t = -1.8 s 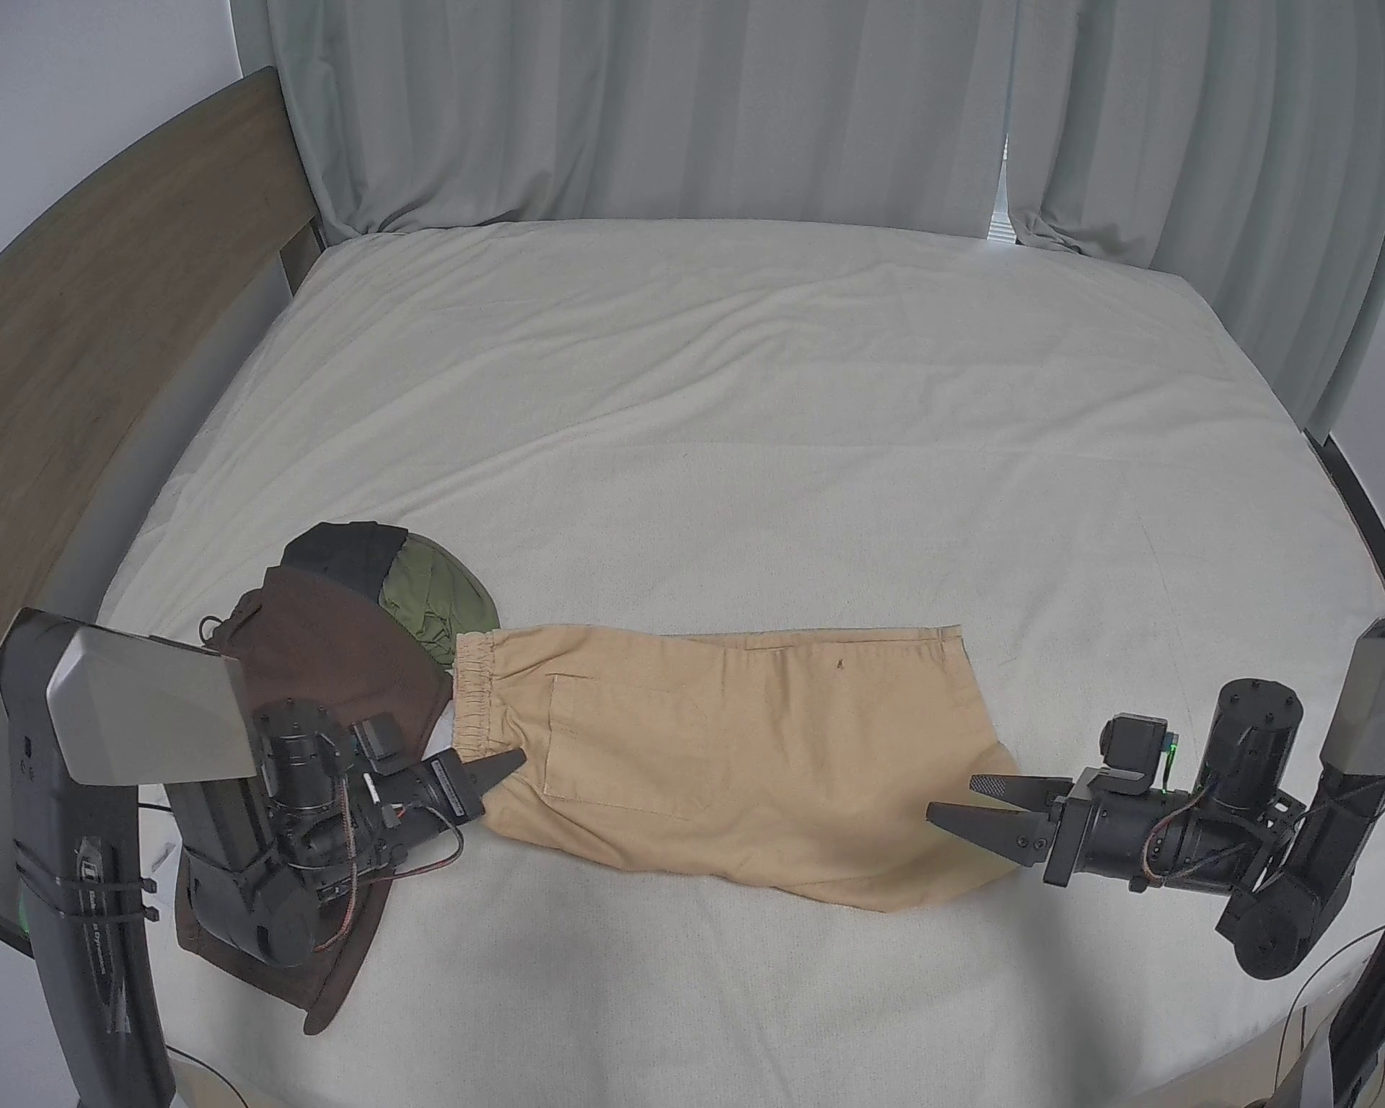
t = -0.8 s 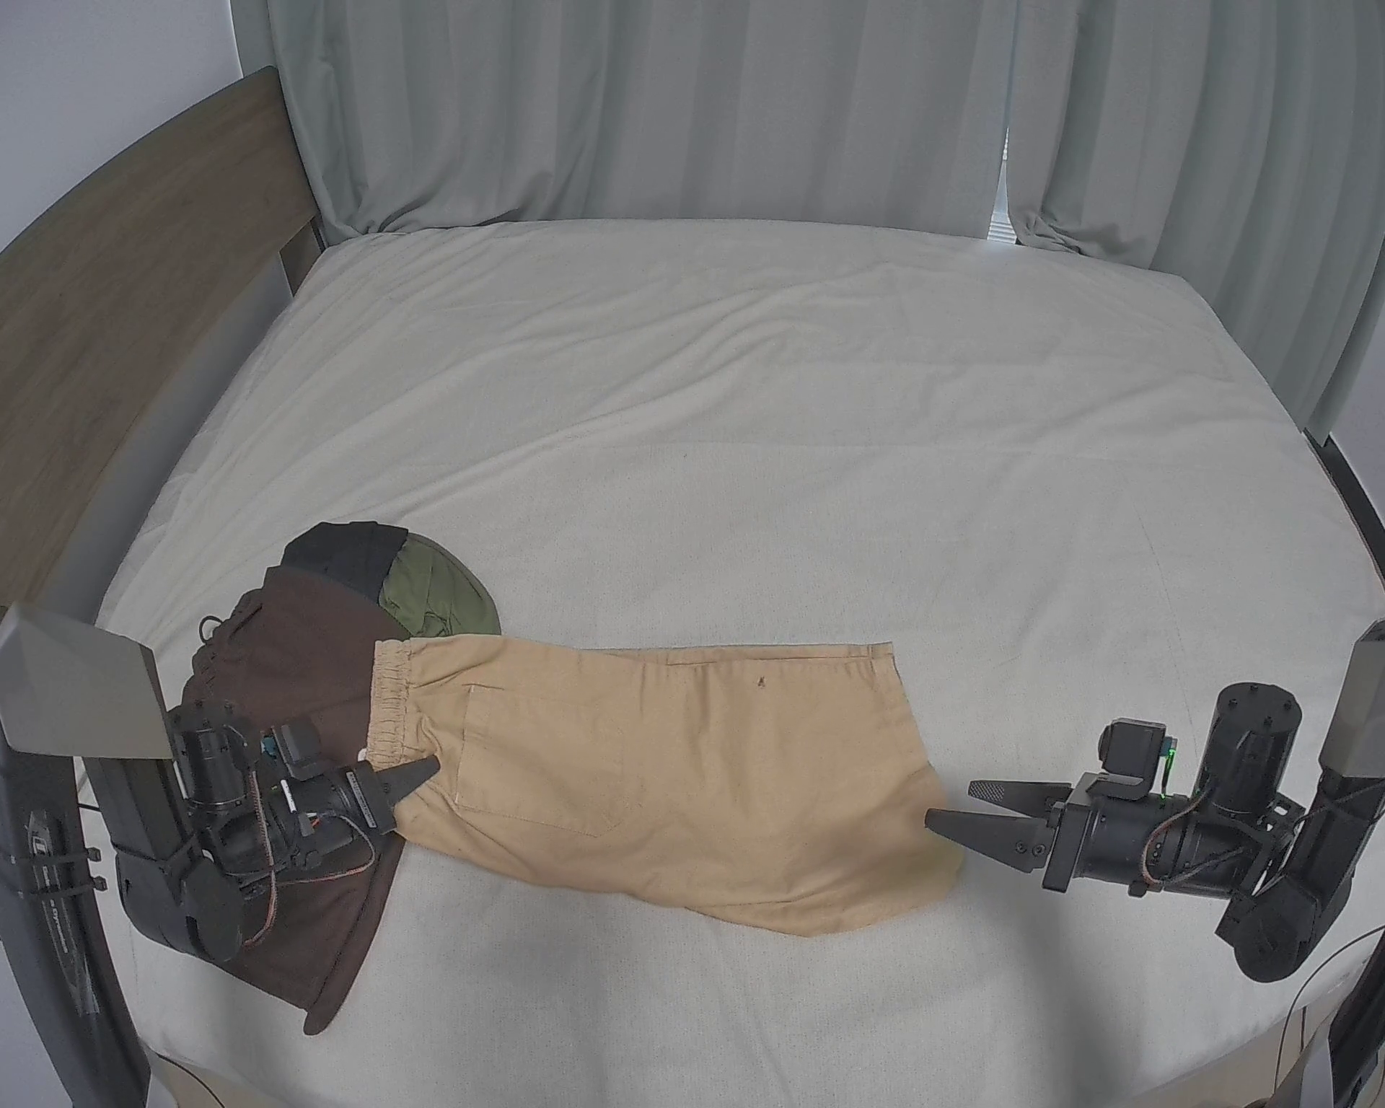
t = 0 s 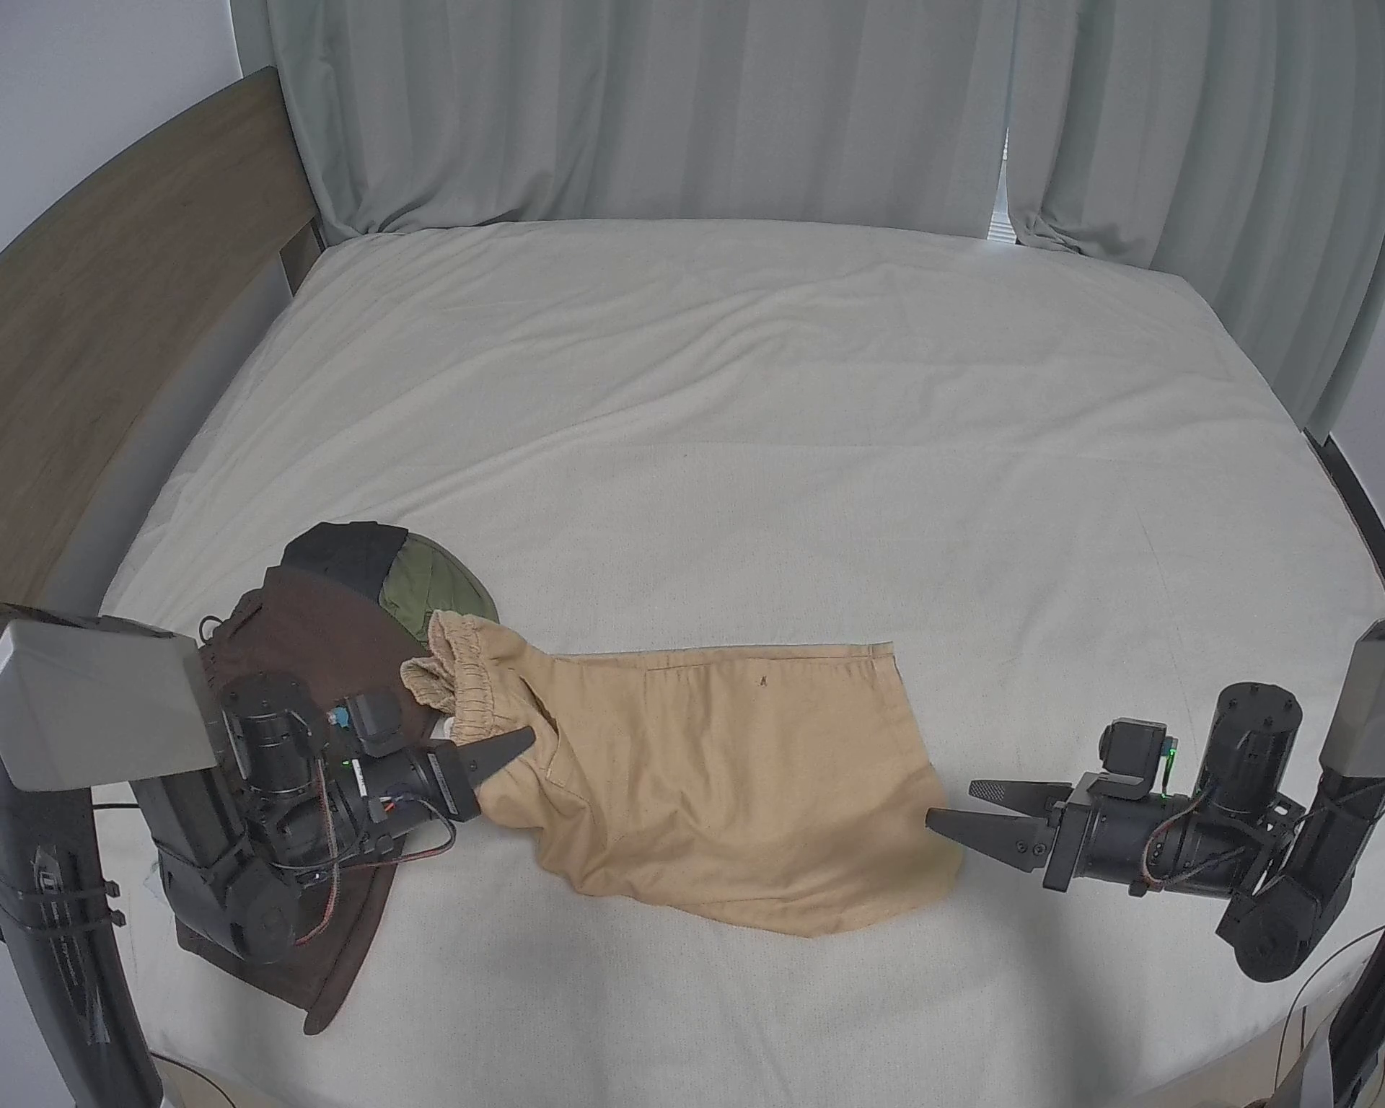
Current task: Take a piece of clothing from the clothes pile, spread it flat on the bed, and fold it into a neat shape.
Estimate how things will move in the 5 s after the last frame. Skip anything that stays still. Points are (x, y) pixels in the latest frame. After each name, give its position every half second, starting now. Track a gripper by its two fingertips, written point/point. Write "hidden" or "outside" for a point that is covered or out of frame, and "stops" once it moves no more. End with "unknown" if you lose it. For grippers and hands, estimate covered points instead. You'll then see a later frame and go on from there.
tan shorts: (697, 775) (727, 774) (757, 773) (779, 775) (793, 778) (800, 780) stops
robot's left gripper: (514, 732)/(527, 733) (604, 727)/(618, 729) (664, 733)/(679, 736) (725, 737)/(740, 738) (784, 743)/(798, 744) (830, 762)/(844, 763) (815, 754)/(868, 758) (785, 741)/(858, 743) (705, 729)/(780, 737) (610, 677)/(680, 677) (455, 614)/(508, 608)
robot's right gripper: (932, 810)/(976, 781) (935, 805)/(978, 777) (937, 800)/(980, 772) (951, 771)/(994, 748) (975, 737)/(1017, 720) (982, 724)/(1023, 707) (982, 721)/(1024, 705) (978, 726)/(1019, 710) (970, 738)/(1012, 720) (962, 743)/(1006, 724) (946, 755)/(992, 732)

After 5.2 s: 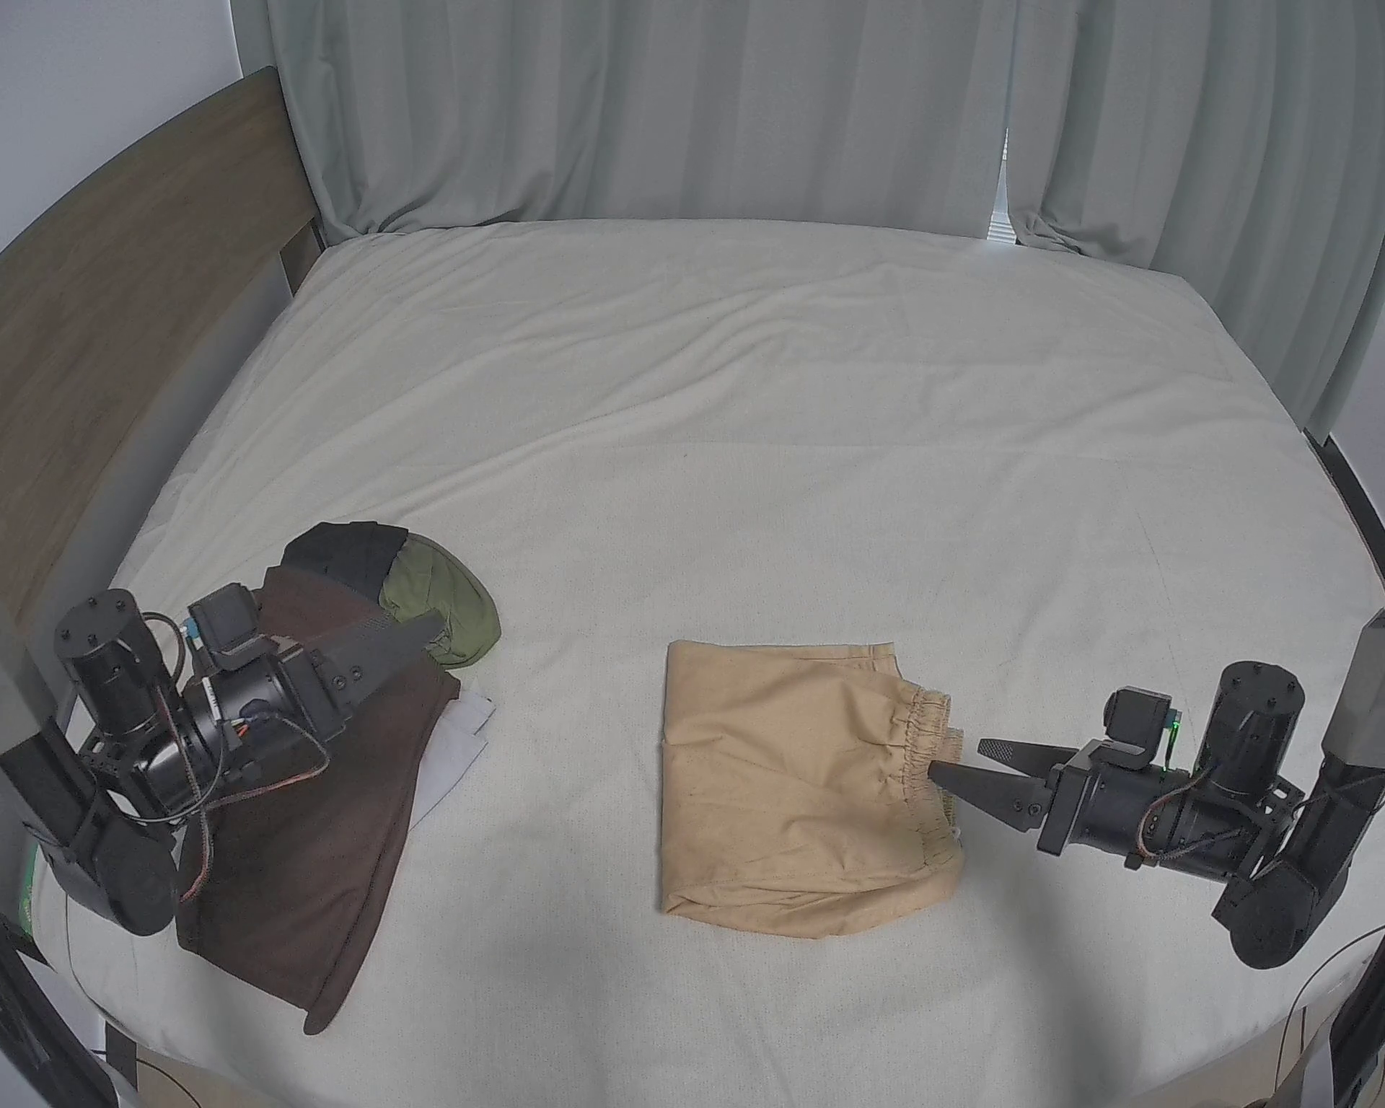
tan shorts: (805, 788) (805, 788) (805, 788) (805, 788) (805, 788) (806, 787) (805, 785) (794, 780) (780, 776) (772, 725) (757, 643)
robot's left gripper: (391, 615)/(439, 618) (309, 641)/(372, 685) (316, 686)/(382, 765) (329, 706)/(393, 787) (329, 710)/(394, 791) (329, 709)/(394, 789) (332, 707)/(397, 788) (336, 707)/(400, 789) (348, 716)/(412, 799) stops
robot's right gripper: (937, 761)/(986, 739) (922, 789)/(974, 766) (911, 839)/(969, 825) (916, 861)/(976, 858) (870, 847)/(924, 865) (860, 846)/(909, 862) (878, 860)/(886, 863) (860, 843)/(867, 845) (841, 775)/(848, 776) (837, 695)/(843, 696) (824, 599)/(830, 601)

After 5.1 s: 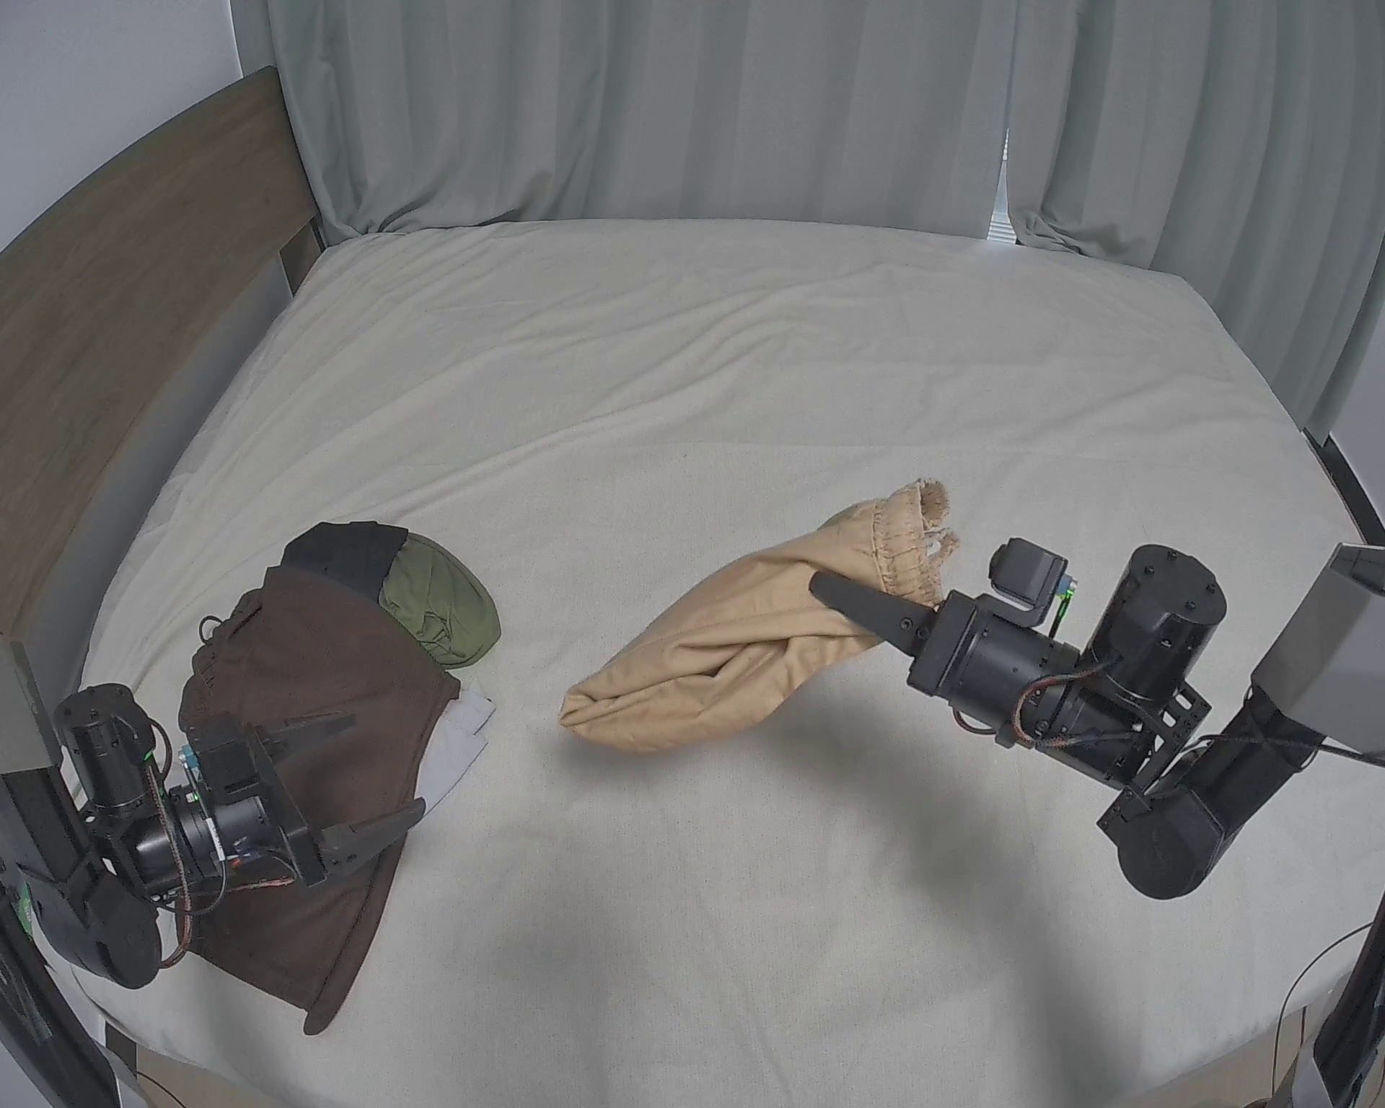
tan shorts: (753, 625) (742, 545) (746, 515) (749, 483) (750, 476) (747, 585) (756, 613) stops
robot's right gripper: (820, 577)/(826, 579) (802, 489)/(807, 493) (792, 473)/(797, 478) (797, 426)/(802, 432) (796, 418)/(801, 424) (800, 591)/(805, 595) (802, 668)/(807, 671) (784, 671)/(824, 687) (786, 720)/(832, 732) (733, 735)/(786, 735) (739, 555)/(787, 572)

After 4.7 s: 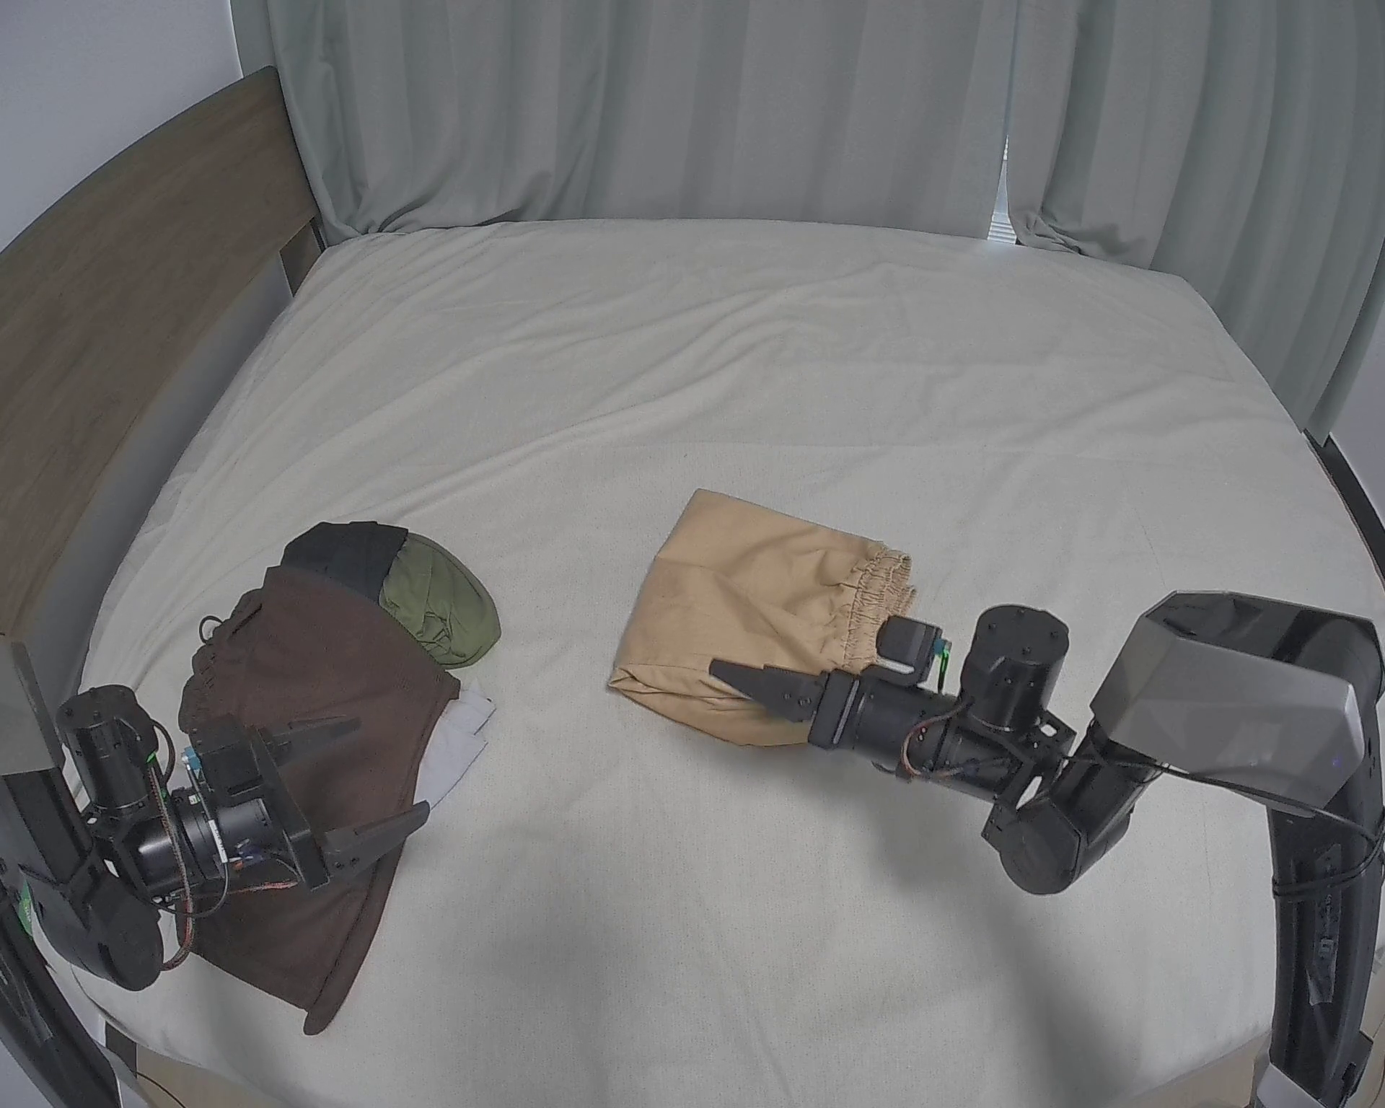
robot's left gripper: (357, 719)/(421, 804) (358, 717)/(421, 802) (360, 723)/(423, 808) (360, 721)/(424, 806) (388, 714)/(451, 812) (393, 746)/(441, 890) (410, 820)/(438, 1020) (350, 898)/outside (284, 1038)/outside outside (113, 944)/(242, 1085)
robot's right gripper: (718, 663)/(769, 668) (779, 550)/(823, 570) (798, 623)/(845, 634) (807, 609)/(855, 623) (855, 587)/(913, 588) (979, 710)/(1055, 651) (1182, 680)/(1253, 620) (1279, 816)/(1347, 735) (1279, 956)/(1354, 869) (1327, 903)/outside (1327, 902)/outside

